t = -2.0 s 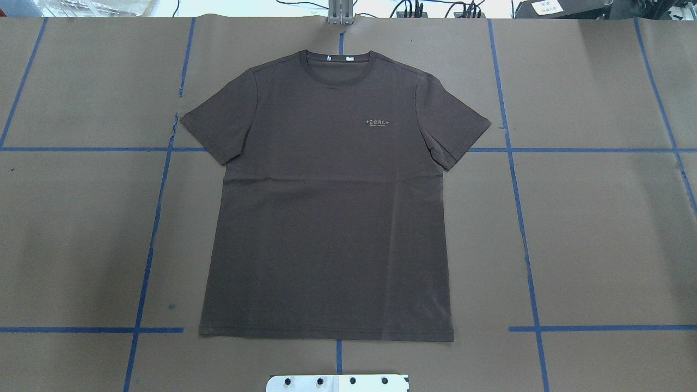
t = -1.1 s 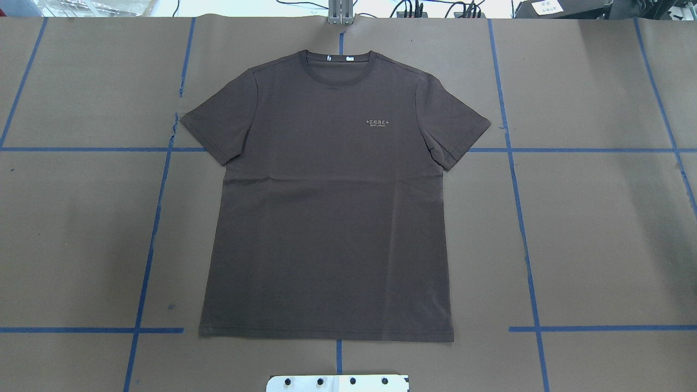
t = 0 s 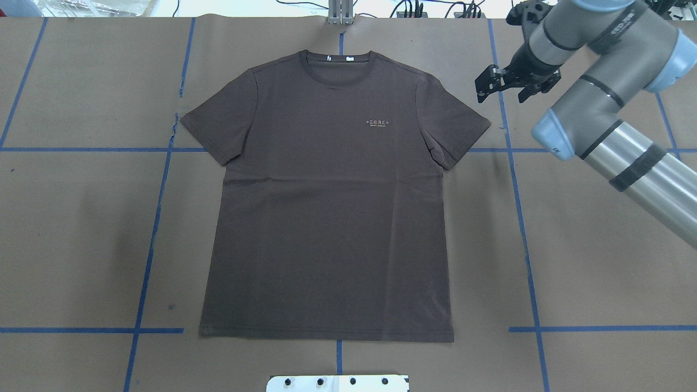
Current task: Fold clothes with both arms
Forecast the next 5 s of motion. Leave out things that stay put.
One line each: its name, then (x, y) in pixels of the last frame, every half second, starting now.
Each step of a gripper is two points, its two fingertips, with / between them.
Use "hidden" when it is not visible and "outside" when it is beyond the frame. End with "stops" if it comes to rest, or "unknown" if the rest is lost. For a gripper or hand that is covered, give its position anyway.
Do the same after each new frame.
robot's left gripper: outside outside outside outside outside outside outside outside outside outside (14, 84)/(54, 84)
robot's right gripper: (481, 100)/(518, 100) (464, 113)/(499, 114) (467, 121)/(502, 122) (469, 123)/(502, 123) (469, 126)/(500, 127) (477, 128)/(488, 127) (472, 121)/(474, 121) (418, 104)/(419, 104) (372, 103)/(372, 103) (358, 107)/(382, 102) (390, 111)/(429, 108)

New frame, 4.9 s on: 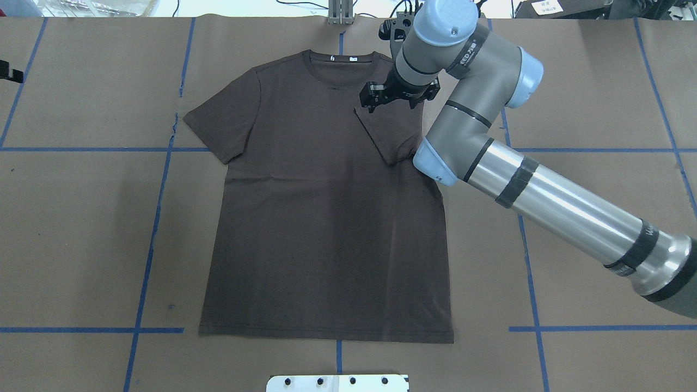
robot's left gripper: outside/(21, 78) (84, 101)/(122, 95) (151, 114)/(187, 106) (165, 112)/(200, 105) (171, 117)/(206, 111) (178, 116)/(206, 111) (185, 115)/(201, 112) (191, 115)/(202, 113) (208, 109)/(209, 109) (268, 93)/(268, 93) (301, 103)/(302, 103)
robot's right gripper: (373, 110)/(411, 106) (435, 115)/(476, 109) (465, 114)/(507, 109) (468, 115)/(509, 110) (467, 115)/(509, 110) (467, 116)/(508, 111) (468, 116)/(509, 111) (469, 116)/(510, 111) stops

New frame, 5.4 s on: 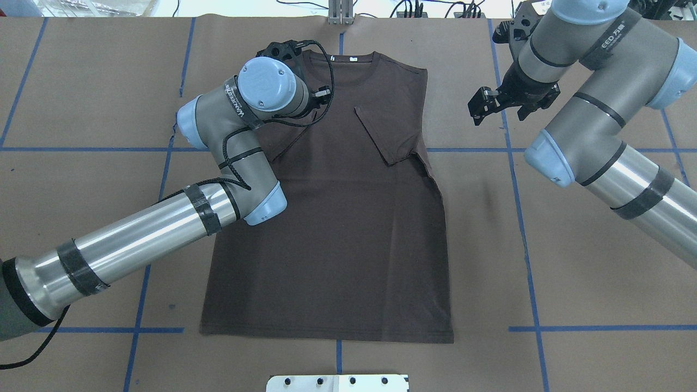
robot's left gripper: (303, 109)/(317, 105) (279, 129)/(316, 121) (242, 143)/(283, 141) (237, 147)/(278, 144) (236, 147)/(277, 144) (236, 147)/(277, 144) (236, 147)/(277, 144) (236, 147)/(277, 144) (228, 192)/(269, 186) (220, 302)/(260, 284) (196, 342)/(238, 323)
robot's right gripper: (477, 122)/(518, 117) (464, 150)/(504, 150) (441, 233)/(483, 238) (431, 305)/(474, 312) (432, 329)/(473, 335) (433, 332)/(469, 338) (440, 335)/(461, 338) (447, 334)/(448, 335) (443, 331)/(444, 331) (437, 329)/(438, 329) (437, 324)/(438, 324)

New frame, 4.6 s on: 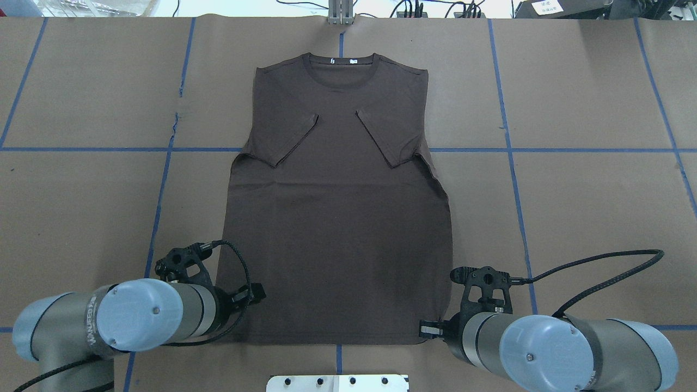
dark brown t-shirt: (335, 207) (335, 207) (334, 207) (333, 208) (332, 209) (332, 212) (332, 232) (332, 250) (333, 242) (333, 208) (333, 185)
robot's left gripper: (216, 315)/(257, 296) (194, 344)/(235, 325) (193, 348)/(231, 330) (203, 344)/(226, 334) (209, 342)/(222, 336) (214, 341)/(215, 341) (209, 347)/(210, 347) outside (196, 362)/(198, 362) (205, 257)/(206, 257) (205, 185)/(206, 185)
robot's right gripper: (437, 328)/(438, 328) (437, 324)/(438, 324) (437, 323)/(438, 323) (437, 322)/(438, 322) (437, 321)/(438, 321) (439, 321)/(440, 321) (440, 334)/(442, 334) (463, 366)/(464, 366) (463, 330)/(464, 331) (457, 236)/(458, 236) (440, 158)/(441, 158)

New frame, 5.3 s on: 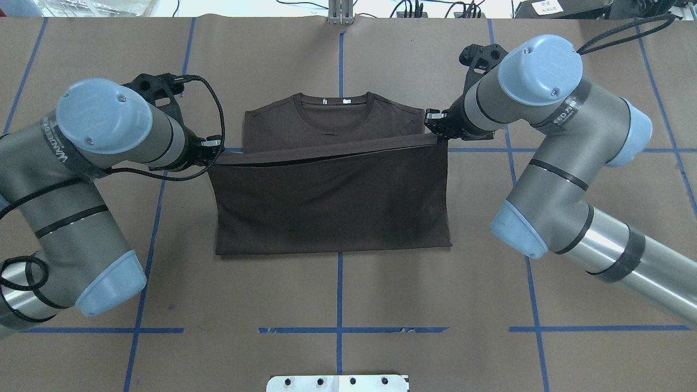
dark brown t-shirt: (332, 179) (331, 174) (331, 169) (330, 165) (331, 163) (331, 163) (330, 164) (330, 164) (330, 164) (330, 165) (336, 169)
robot's left gripper: (202, 160)/(204, 160) (209, 133)/(210, 133) (217, 112)/(218, 112) (216, 105)/(217, 105) (218, 103)/(219, 103) (220, 103)/(222, 102) (211, 103)/(239, 93) (207, 104)/(245, 90) stops
robot's right gripper: (441, 136)/(442, 136) (434, 113)/(435, 114) (429, 107)/(430, 107) (428, 96)/(429, 96) (428, 91)/(428, 91) (425, 92)/(425, 93) (416, 97)/(439, 103) (417, 150)/(454, 158) (418, 195)/(451, 200) (425, 203)/(439, 205) (436, 206)/(437, 206)

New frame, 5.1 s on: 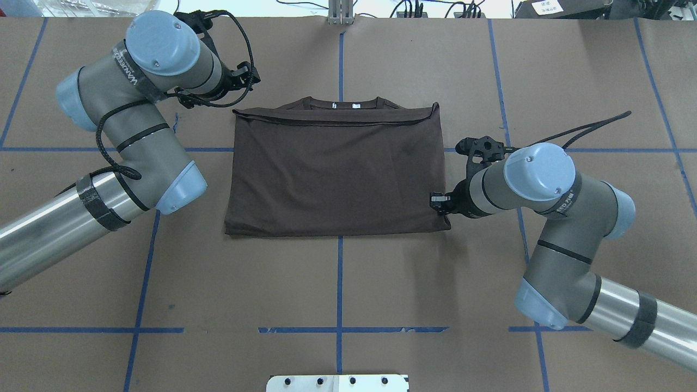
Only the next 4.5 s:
dark brown t-shirt: (338, 170) (381, 222) (410, 269) (411, 273) (411, 273) (411, 273) (408, 271) (392, 260) (352, 226) (336, 203)
robot's left gripper: (210, 101)/(248, 87) (213, 100)/(252, 86) (225, 119)/(264, 103) (246, 212)/(283, 191) (266, 281)/(300, 259) (275, 287)/(297, 272) (287, 278)/(288, 278) (269, 236)/(270, 236) (242, 162)/(242, 161) (268, 109)/(268, 109)
robot's right gripper: (442, 211)/(442, 212) (473, 298)/(474, 298) (490, 372)/(501, 369) (471, 329)/(506, 322) (457, 284)/(495, 280) (454, 273)/(492, 270) (455, 271)/(493, 268) (456, 270)/(494, 267) (457, 266)/(494, 264) (456, 263)/(494, 261)

